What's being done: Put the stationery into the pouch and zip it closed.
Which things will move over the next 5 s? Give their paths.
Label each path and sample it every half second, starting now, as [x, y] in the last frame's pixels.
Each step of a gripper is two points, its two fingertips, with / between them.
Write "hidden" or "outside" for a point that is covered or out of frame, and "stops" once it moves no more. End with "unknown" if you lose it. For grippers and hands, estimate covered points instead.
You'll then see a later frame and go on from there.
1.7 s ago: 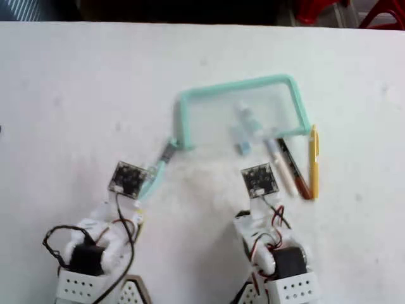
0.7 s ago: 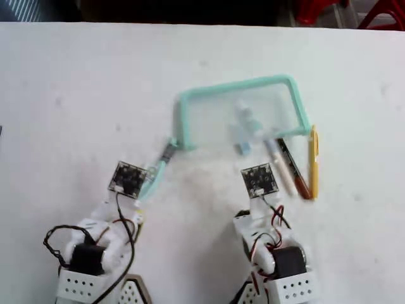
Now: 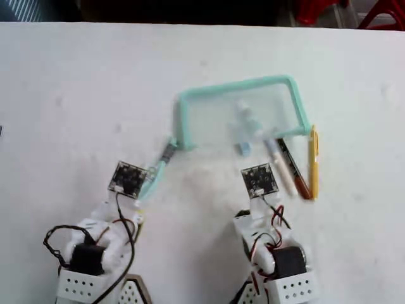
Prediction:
left gripper: [131, 198]/[136, 200] [131, 198]/[136, 200] [124, 196]/[129, 198] [99, 185]/[105, 187] [89, 168]/[101, 167] [84, 157]/[117, 155] [85, 157]/[100, 158] [75, 159]/[84, 160] [47, 164]/[55, 163] [35, 165]/[43, 164] [35, 165]/[43, 164]
right gripper: [248, 208]/[254, 206] [248, 208]/[254, 206] [248, 207]/[254, 206] [246, 202]/[252, 201] [246, 176]/[252, 176] [243, 149]/[251, 145] [228, 150]/[237, 144] [184, 153]/[194, 141] [164, 159]/[168, 141] [161, 159]/[162, 145] [164, 151]/[165, 143]

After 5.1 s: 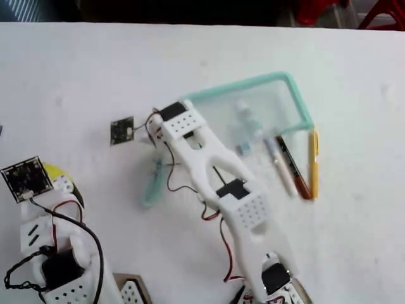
translucent teal zipper pouch: [243, 112] [243, 100] [246, 93] [218, 101] [199, 108] [168, 123] [171, 155] [185, 165] [184, 179] [184, 193] [182, 166]
left gripper: [35, 165]/[43, 163] [69, 157]/[85, 155] [83, 154]/[102, 151] [84, 153]/[102, 151] [82, 146]/[101, 142] [113, 137]/[146, 144] [131, 141]/[166, 166] [155, 158]/[189, 192] [158, 169]/[191, 207] [161, 181]/[193, 222] [155, 158]/[177, 174]
right gripper: [165, 149]/[166, 143] [171, 72]/[175, 66] [183, 25]/[189, 20] [184, 11]/[192, 6] [177, 15]/[184, 9] [142, 42]/[151, 35] [138, 111]/[147, 103] [140, 127]/[149, 118] [140, 146]/[151, 136] [140, 166]/[152, 154] [147, 132]/[157, 123]

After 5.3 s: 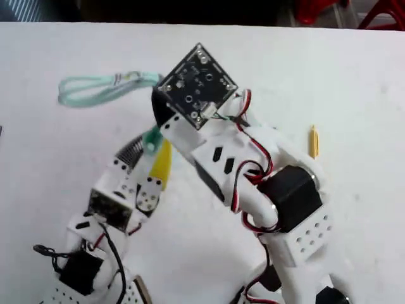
translucent teal zipper pouch: [182, 143] [179, 138] [181, 143] [173, 141] [172, 140] [172, 139] [171, 138] [166, 138] [164, 137] [168, 136] [168, 136]
left gripper: [148, 132]/[168, 137] [149, 133]/[168, 136] [152, 143]/[177, 151] [145, 145]/[166, 144] [146, 145]/[167, 144] [147, 144]/[168, 144] [145, 144]/[165, 143] [138, 143]/[159, 141] [134, 142]/[157, 140] [141, 141]/[170, 142] [141, 141]/[171, 143]
right gripper: [154, 85]/[163, 78] [148, 79]/[156, 72] [147, 81]/[154, 74] [152, 75]/[159, 68] [171, 55]/[178, 49] [184, 43]/[191, 38] [203, 48]/[213, 43] [234, 71]/[253, 65] [263, 99]/[288, 93] [283, 144]/[307, 137] [303, 152]/[326, 147]

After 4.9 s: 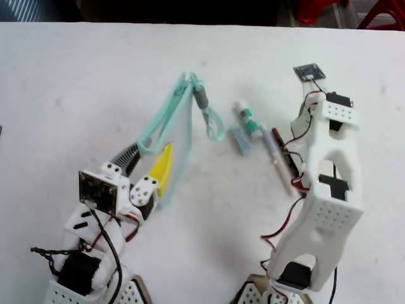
translucent teal zipper pouch: [168, 136] [168, 136] [168, 136] [168, 136] [173, 137] stops
yellow pen: hidden [316, 162] [314, 151] [291, 103] [228, 72] [173, 83] hidden hidden hidden hidden hidden
left gripper: [141, 141]/[171, 143] [141, 141]/[171, 143] [141, 141]/[171, 143] [141, 141]/[171, 143] [147, 144]/[176, 147] [149, 144]/[178, 148] stops
right gripper: [302, 152]/[326, 146] [308, 153]/[325, 149] [310, 141]/[318, 139] [285, 81]/[293, 78] [220, 41]/[237, 35] [154, 54]/[172, 44] [147, 72]/[170, 56] [153, 88]/[183, 67] [170, 104]/[205, 81] [235, 118]/[263, 103] [285, 135]/[308, 126]

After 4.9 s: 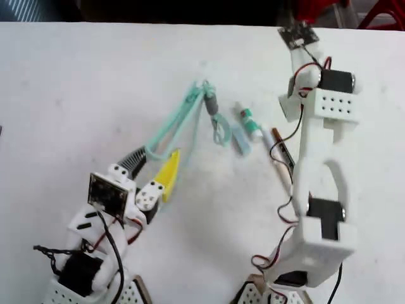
black and brown marker: [292, 164] [292, 164] [293, 164] [299, 157] [287, 132] [225, 105] [141, 99] hidden hidden hidden hidden
left gripper: [149, 145]/[179, 149] [149, 145]/[179, 149] [149, 145]/[179, 149] [149, 145]/[179, 149] [149, 145]/[179, 149] [149, 145]/[179, 149] [149, 145]/[179, 149] [149, 145]/[179, 149] [149, 145]/[179, 149] [146, 144]/[176, 147] [141, 144]/[171, 144]
right gripper: [286, 130]/[310, 122] [283, 153]/[301, 146] [284, 154]/[296, 148] [289, 144]/[297, 140] [273, 110]/[283, 106] [205, 82]/[219, 75] [118, 81]/[132, 68] [143, 83]/[169, 63] [168, 84]/[206, 57] [205, 107]/[241, 84] [248, 144]/[275, 132]

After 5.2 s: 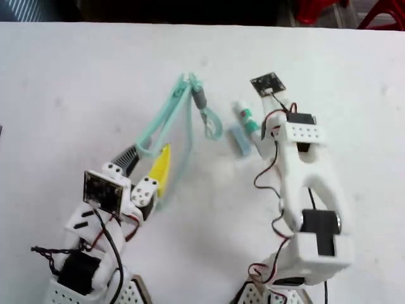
right gripper: [266, 158]/[288, 151] [264, 155]/[283, 148] [269, 151]/[282, 146] stops

